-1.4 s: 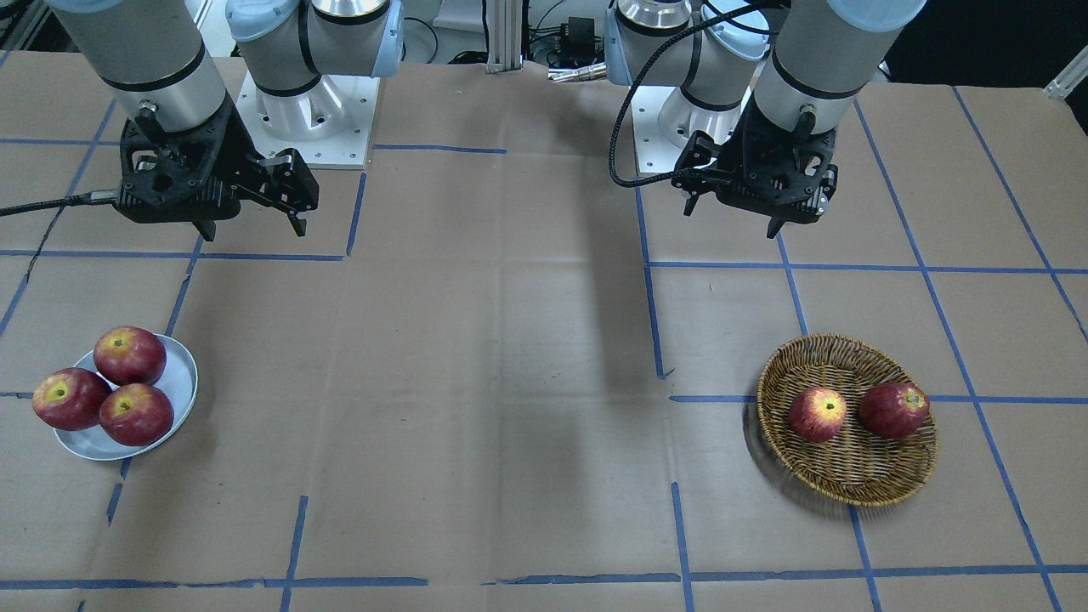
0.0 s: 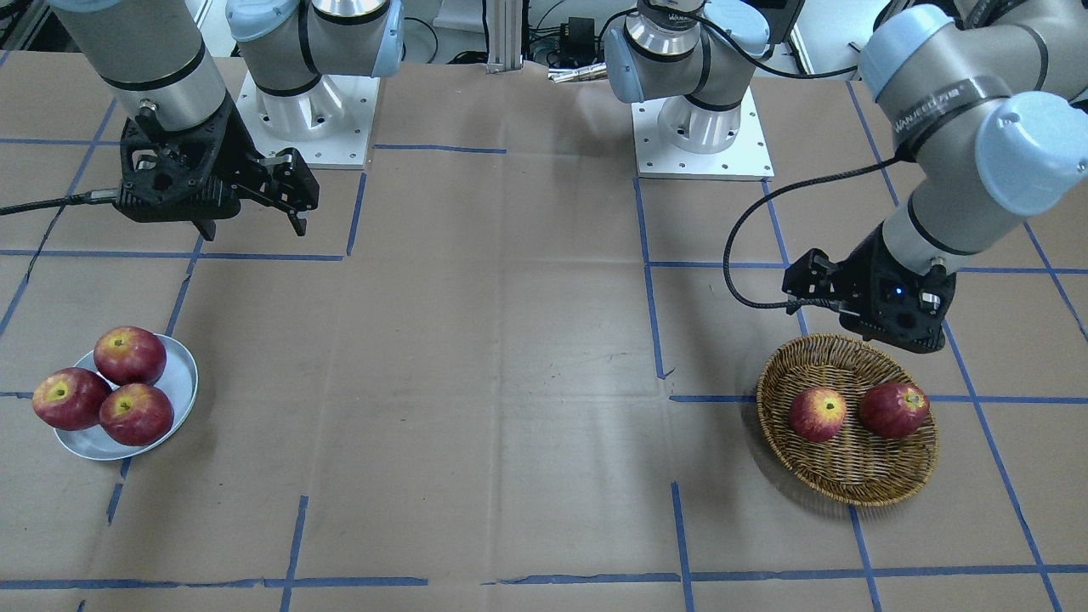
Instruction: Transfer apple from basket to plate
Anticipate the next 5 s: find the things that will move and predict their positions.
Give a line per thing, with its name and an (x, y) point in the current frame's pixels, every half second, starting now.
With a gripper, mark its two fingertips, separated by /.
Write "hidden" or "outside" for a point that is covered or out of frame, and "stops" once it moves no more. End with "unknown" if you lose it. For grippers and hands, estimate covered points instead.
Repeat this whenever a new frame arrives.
red-yellow apple: (818, 413) (818, 415) (818, 416) (807, 417) (792, 417) (714, 415) (606, 413) (506, 411) stops
robot's left gripper: (857, 332)/(788, 308) (867, 399)/(803, 375) (850, 416)/(791, 395) (836, 423)/(796, 409) (820, 418)/(786, 407) (698, 403)/(661, 395) (565, 402)/(531, 395) (519, 413)/(486, 405) (520, 408)/(471, 396) (546, 398)/(482, 384) (664, 345)/(590, 330)

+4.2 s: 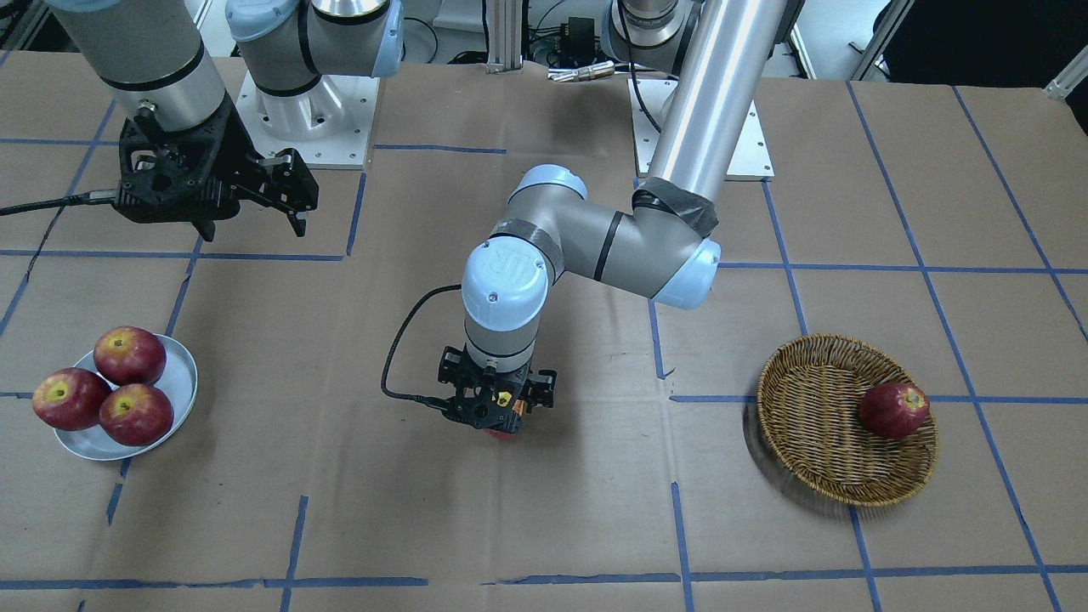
red-yellow apple: (501, 411) (501, 411) (501, 411) (501, 411) (501, 411) (501, 411) (494, 410) (485, 408) (477, 406) (311, 373) (188, 358)
robot's left gripper: (527, 406)/(467, 391) (577, 388)/(509, 373) (712, 306)/(635, 290) (751, 239)/(672, 222) (745, 242)/(670, 225) stops
robot's right gripper: (299, 229)/(216, 234) (299, 229)/(216, 234) (299, 232)/(216, 236) (363, 267)/(282, 271) (490, 335)/(417, 336) (531, 385)/(465, 384) (534, 406)/(473, 405) (523, 410)/(483, 410) (502, 404)/(464, 403) (365, 366)/(320, 365) (179, 343)/(130, 345)

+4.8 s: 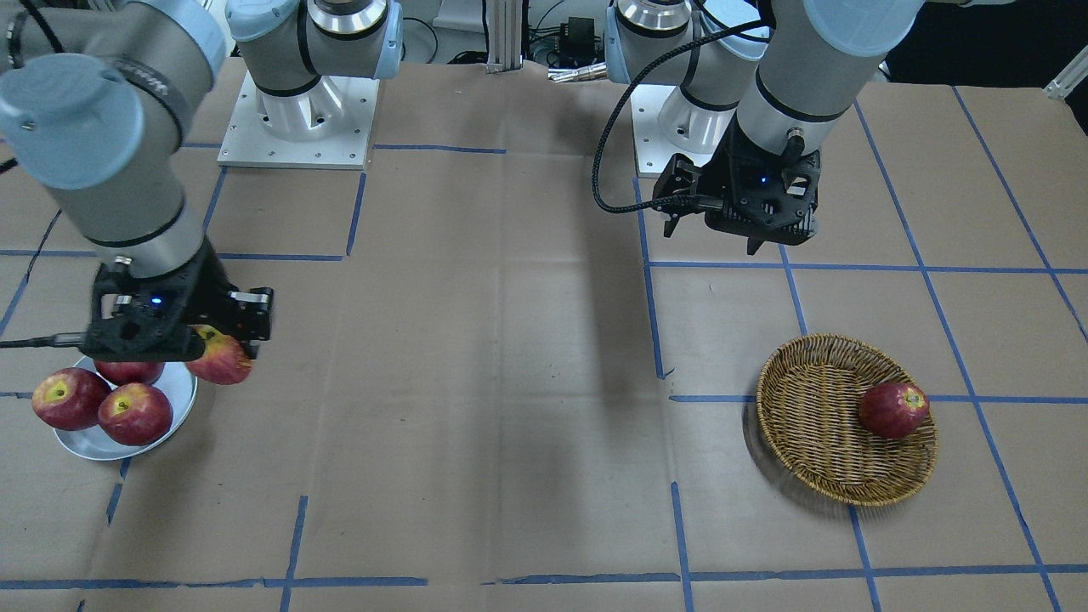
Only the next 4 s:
red-yellow apple: (219, 355) (154, 361) (90, 367) (73, 370) (79, 370) (88, 368) stops
robot's right gripper: (260, 352)/(212, 352) (125, 339)/(76, 342) (108, 363)/(63, 368) (103, 372)/(61, 376) (116, 368)/(75, 373) (115, 364)/(40, 372) (120, 347)/(33, 360) (234, 277)/(148, 284) (294, 249)/(210, 250)

